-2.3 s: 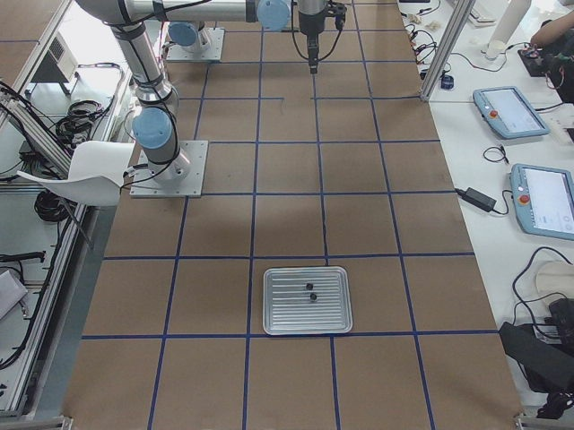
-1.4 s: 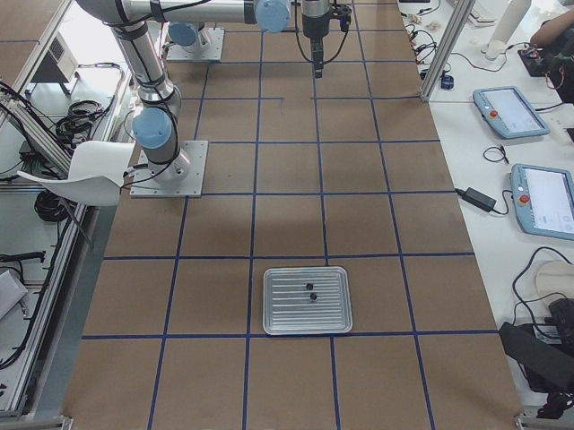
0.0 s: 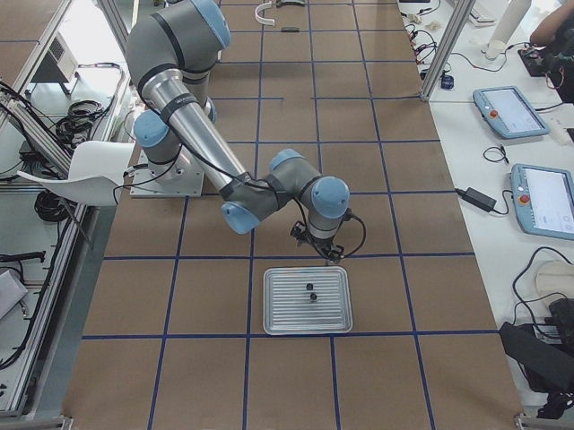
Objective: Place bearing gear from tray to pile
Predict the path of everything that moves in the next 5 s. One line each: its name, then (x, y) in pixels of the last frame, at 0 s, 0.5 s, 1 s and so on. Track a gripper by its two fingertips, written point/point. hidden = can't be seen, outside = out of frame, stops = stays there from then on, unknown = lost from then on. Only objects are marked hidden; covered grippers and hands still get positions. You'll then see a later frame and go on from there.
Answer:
small black bearing gear: (309, 287) (309, 287) (309, 287) (309, 287) (313, 269) (317, 252) (319, 214) (321, 157) (322, 104) (315, 101) (308, 97)
robot's right gripper: (303, 246)/(328, 262) (300, 277)/(328, 284) (295, 285)/(320, 288) (297, 288)/(317, 290) (303, 289)/(311, 290) (307, 269)/(315, 271) (325, 199)/(332, 203) (332, 135)/(337, 139) (319, 102)/(322, 106) (303, 91)/(305, 95) (304, 90)/(306, 97)

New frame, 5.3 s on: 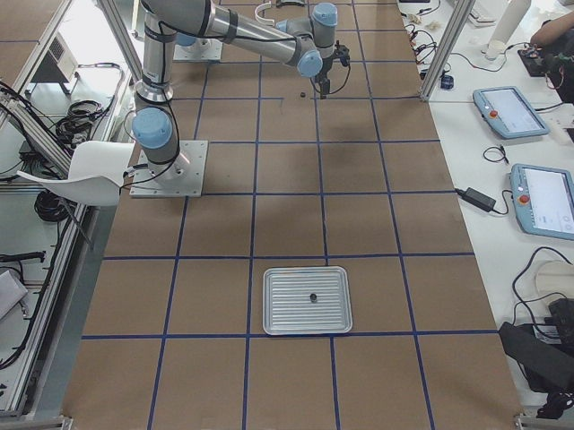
small black bearing gear: (303, 94) (303, 94) (303, 94) (303, 94) (303, 94) (303, 94) (305, 86) (310, 57) (316, 30) hidden hidden
small black bearing gear: (313, 297) (313, 297) (313, 297) (313, 297) hidden hidden hidden hidden (339, 187) (329, 127) (321, 106)
robot's left gripper: outside outside/(317, 6) (312, 45)/(314, 58) (305, 75)/(307, 88) (301, 85)/(303, 98) (301, 91)/(302, 100) (304, 91)/(305, 96) (311, 68)/(311, 72) (313, 26)/(313, 30) (304, 7)/(304, 11) (296, 14)/(296, 17)
robot's right gripper: (317, 85)/(321, 99) (336, 119)/(345, 137) (327, 191)/(340, 213) (308, 260)/(324, 283) (305, 282)/(319, 303) (307, 289)/(318, 305) (311, 295)/(315, 301) (316, 263)/(320, 270) (338, 183)/(342, 188) (331, 118)/(333, 123) (309, 97)/(309, 101)

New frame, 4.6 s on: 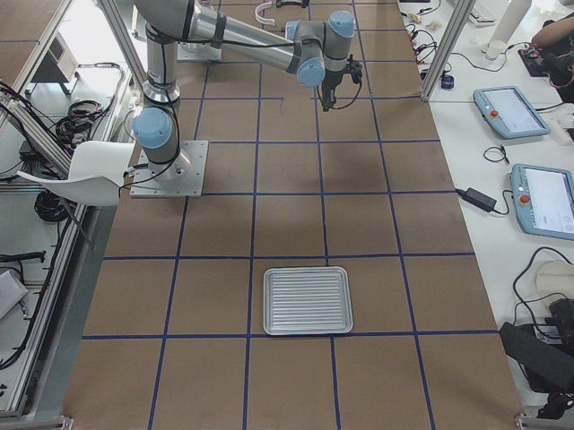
small black bearing gear: (326, 109) (319, 105) (312, 101) (308, 98) (308, 98) (308, 98) (308, 98) (308, 98) (307, 98) (307, 99) hidden
robot's left gripper: (301, 7)/(301, 10) (294, 17)/(294, 20) (297, 14)/(297, 21) (308, 4)/(307, 13) (314, 12)/(316, 22) (316, 44)/(319, 55) (310, 75)/(313, 87) (307, 86)/(309, 96) (306, 90)/(307, 100) (305, 93)/(307, 101) (305, 97)/(306, 100)
robot's right gripper: (324, 107)/(325, 112) (306, 96)/(306, 100) (306, 96)/(306, 100) (310, 88)/(310, 98) (323, 67)/(324, 83) (314, 57)/(318, 74) (308, 59)/(312, 76) stops

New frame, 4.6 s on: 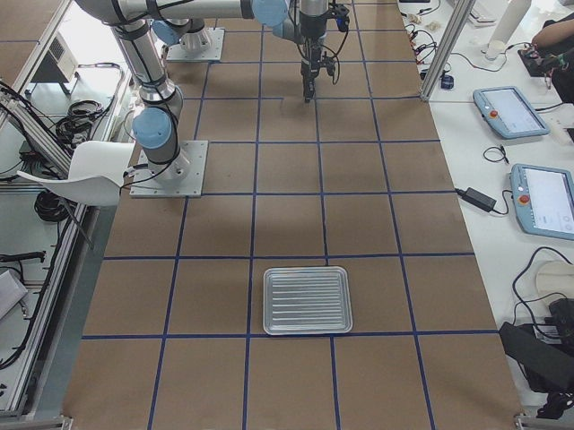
robot's left gripper: (305, 94)/(306, 101) (306, 95)/(307, 99) (313, 70)/(314, 73) (310, 27)/(311, 31) (294, 7)/(294, 10) (289, 11)/(289, 13) (295, 16)/(295, 18) (295, 16)/(295, 18) (294, 16)/(294, 18) (293, 16)/(293, 18) (296, 8)/(295, 13)

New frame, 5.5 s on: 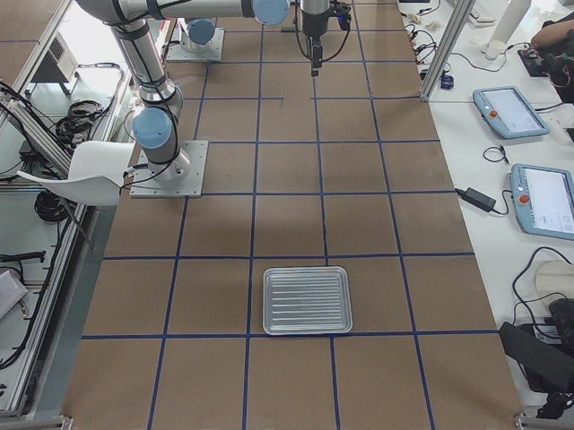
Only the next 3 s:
robot's left gripper: (299, 2)/(299, 8) outside outside stops

